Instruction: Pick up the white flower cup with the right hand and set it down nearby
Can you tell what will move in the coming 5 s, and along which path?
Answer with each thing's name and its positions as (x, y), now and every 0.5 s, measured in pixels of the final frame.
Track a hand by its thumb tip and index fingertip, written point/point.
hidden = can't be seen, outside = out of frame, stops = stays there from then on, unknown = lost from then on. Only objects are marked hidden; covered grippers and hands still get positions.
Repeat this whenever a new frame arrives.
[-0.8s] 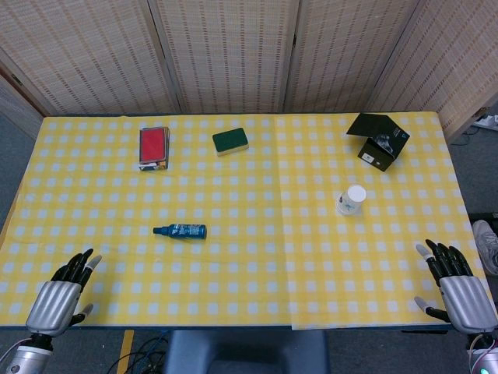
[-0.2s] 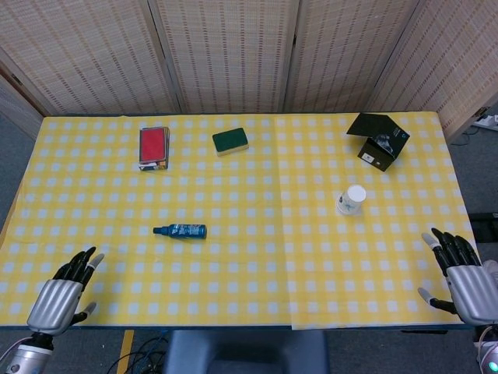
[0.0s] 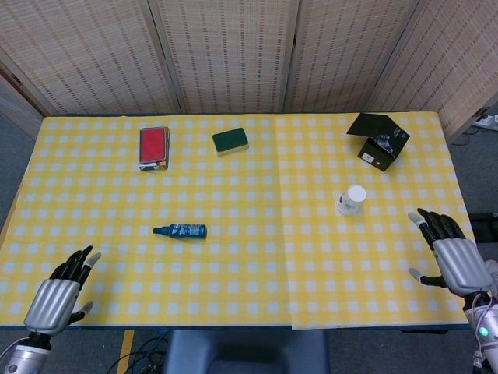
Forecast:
white flower paper cup: (351, 200) (351, 200) (351, 200) (351, 200) (351, 200) (351, 200) (351, 199) (347, 194) (337, 187) (325, 189) (316, 196)
left hand: (92, 303)/(100, 254) (89, 299)/(97, 252) (87, 298)/(95, 251) (86, 296)/(93, 250) (84, 296)/(90, 249) (83, 296)/(90, 249) (82, 295)/(89, 249) (85, 297)/(93, 251) (87, 299)/(94, 252) (85, 298)/(91, 252) (82, 297)/(88, 250)
right hand: (410, 270)/(409, 214) (388, 217)/(389, 168) (372, 208)/(371, 164) (363, 209)/(362, 170) (359, 210)/(355, 178) (358, 208)/(353, 184) (357, 206)/(353, 183) (355, 202)/(349, 178) (347, 198)/(340, 171) (335, 198)/(328, 174) (324, 202)/(318, 181)

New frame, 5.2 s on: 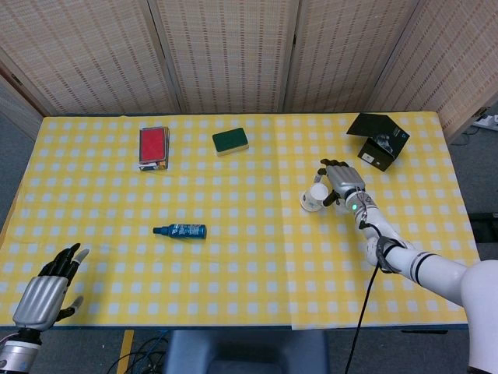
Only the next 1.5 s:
right hand: (321, 203)/(315, 183) (320, 206)/(314, 185) (322, 203)/(314, 158) (369, 236)/(366, 183)

